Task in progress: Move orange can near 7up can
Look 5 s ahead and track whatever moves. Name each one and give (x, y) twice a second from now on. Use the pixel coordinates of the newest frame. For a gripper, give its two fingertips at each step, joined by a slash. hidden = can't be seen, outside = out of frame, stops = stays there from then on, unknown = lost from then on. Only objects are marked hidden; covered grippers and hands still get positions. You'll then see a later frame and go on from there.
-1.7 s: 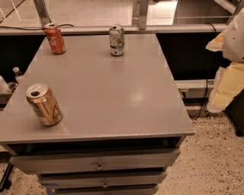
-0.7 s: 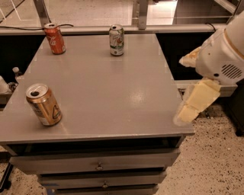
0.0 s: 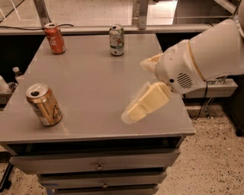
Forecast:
orange can: (44, 105) (44, 105) (44, 105) (44, 105) (44, 105) (44, 105) (44, 105) (44, 102) (42, 100) (47, 99) (64, 96)
robot gripper: (125, 119)/(141, 64) (115, 114)/(135, 60) (100, 115)/(123, 60) (84, 118)/(107, 62) (67, 118)/(91, 63) (51, 120)/(77, 66) (40, 119)/(66, 72) (33, 112)/(51, 81) (30, 108)/(42, 86) (35, 107)/(47, 86) (53, 102)/(65, 82)

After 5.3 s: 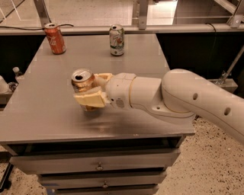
orange can: (86, 90) (91, 87) (106, 79) (122, 65) (133, 51) (138, 44) (139, 42) (135, 42) (132, 42) stops
robot gripper: (75, 97)/(88, 77) (81, 94)/(93, 74) (96, 85)/(108, 67) (113, 70)/(125, 54) (124, 56)/(136, 41) (129, 48)/(141, 35) (131, 45)/(141, 34) (127, 44)/(138, 34) (125, 44)/(135, 35) (123, 47)/(136, 36) (120, 51)/(141, 36)

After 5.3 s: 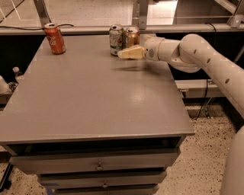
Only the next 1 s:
robot gripper: (119, 54)/(145, 37) (123, 55)/(151, 35) (127, 54)/(156, 30)

